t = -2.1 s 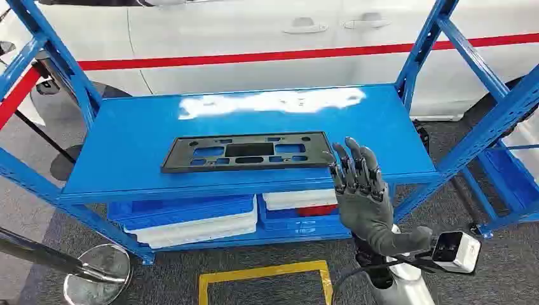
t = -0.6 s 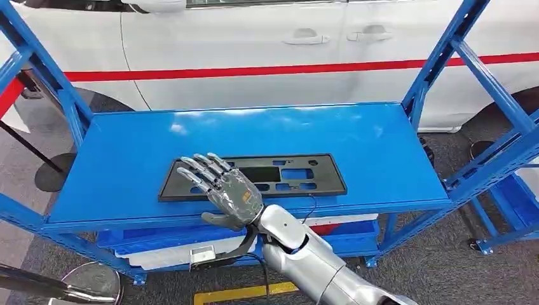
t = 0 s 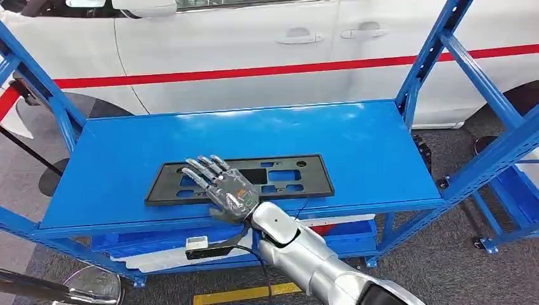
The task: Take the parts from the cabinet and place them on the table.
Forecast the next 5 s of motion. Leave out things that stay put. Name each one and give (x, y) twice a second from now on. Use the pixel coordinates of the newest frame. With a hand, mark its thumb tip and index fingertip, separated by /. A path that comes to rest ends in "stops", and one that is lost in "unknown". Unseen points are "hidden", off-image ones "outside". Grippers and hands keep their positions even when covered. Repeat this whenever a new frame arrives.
black license plate holder: (241, 179) (245, 175) (249, 171) (255, 168) (245, 131) (261, 88) (324, 107) (350, 153) (330, 156) (330, 164) (336, 165)
right robot hand: (211, 211)/(183, 169) (229, 200)/(211, 168) (248, 188)/(240, 167) (257, 181)/(252, 165) (253, 157)/(253, 141) (265, 131)/(275, 113) (317, 153)/(333, 129) (351, 198)/(364, 166) (333, 205)/(347, 174) (333, 214)/(349, 180) (339, 214)/(354, 181)

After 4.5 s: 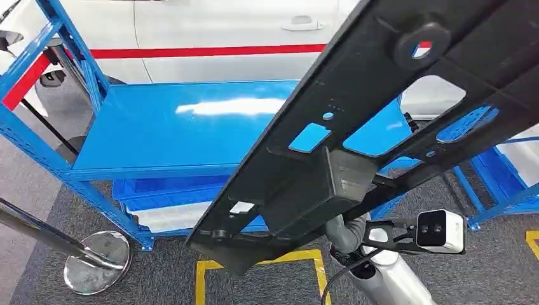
black license plate holder: (330, 164) (336, 165) (341, 166) (347, 167) (347, 161) (347, 154) (338, 185) (334, 211) (330, 209) (323, 202) (322, 196)
right robot hand: (333, 214)/(349, 180) (339, 214)/(354, 181) (345, 214)/(359, 181) (351, 214)/(364, 182) (353, 206)/(366, 175) (355, 199)/(368, 169) (340, 232)/(357, 198) (331, 265)/(353, 223) (326, 262)/(348, 220) (321, 255)/(343, 217) (321, 249)/(342, 215)

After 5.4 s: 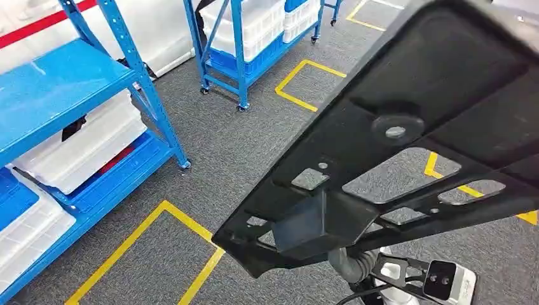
black license plate holder: (335, 198) (344, 190) (324, 214) (325, 216) (318, 214) (320, 210) (332, 208) (349, 215) (345, 237) (323, 242) (314, 219)
right robot hand: (335, 249)/(354, 215) (342, 243)/(362, 208) (322, 265)/(345, 229) (323, 267)/(346, 230) (319, 264)/(340, 225) (319, 261)/(341, 221) (331, 261)/(353, 220) (348, 270)/(369, 228) (345, 291)/(357, 244) (326, 292)/(326, 242) (315, 265)/(319, 218)

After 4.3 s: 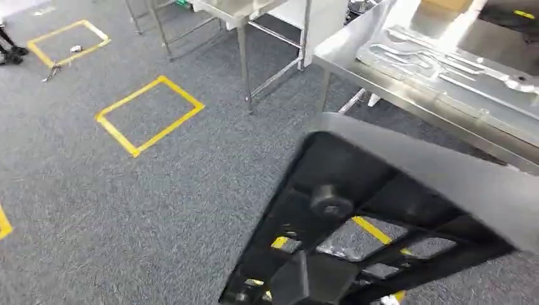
black license plate holder: (327, 251) (318, 228) (309, 205) (302, 188) (307, 192) (308, 195) (309, 198) (312, 199) (324, 194) (327, 200) (347, 206)
right robot hand: (330, 302)/(328, 251) (319, 275)/(322, 227) (309, 248)/(315, 204) (301, 228)/(310, 185) (305, 233)/(312, 189) (308, 237)/(316, 193) (308, 241)/(313, 196) (311, 244)/(314, 198) (322, 240)/(327, 192) (323, 248)/(330, 198) (341, 259)/(354, 212)

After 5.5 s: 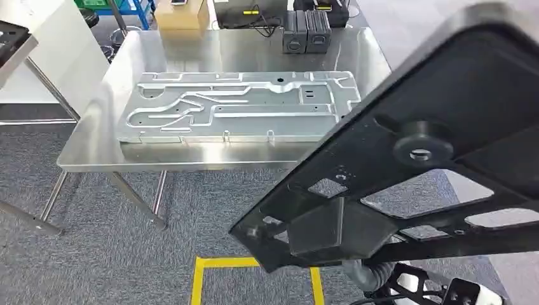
black license plate holder: (355, 205) (366, 196) (352, 177) (300, 142) (271, 133) (268, 152) (264, 151) (282, 149) (282, 136) (277, 116) (264, 99)
right robot hand: (349, 260)/(366, 217) (360, 249)/(377, 208) (348, 221)/(359, 186) (300, 166)/(300, 142) (268, 147)/(260, 126) (280, 151)/(259, 122) (346, 129)/(315, 79) (489, 179)/(494, 70) (476, 214)/(512, 136) (461, 235)/(508, 182) outside

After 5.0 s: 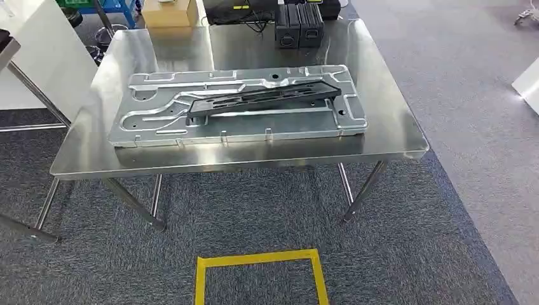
black license plate holder: (264, 99) (266, 83) (262, 67) (259, 51) (255, 35) (260, 28) (260, 15) (263, 10) (261, 6) (252, 6) (216, 9)

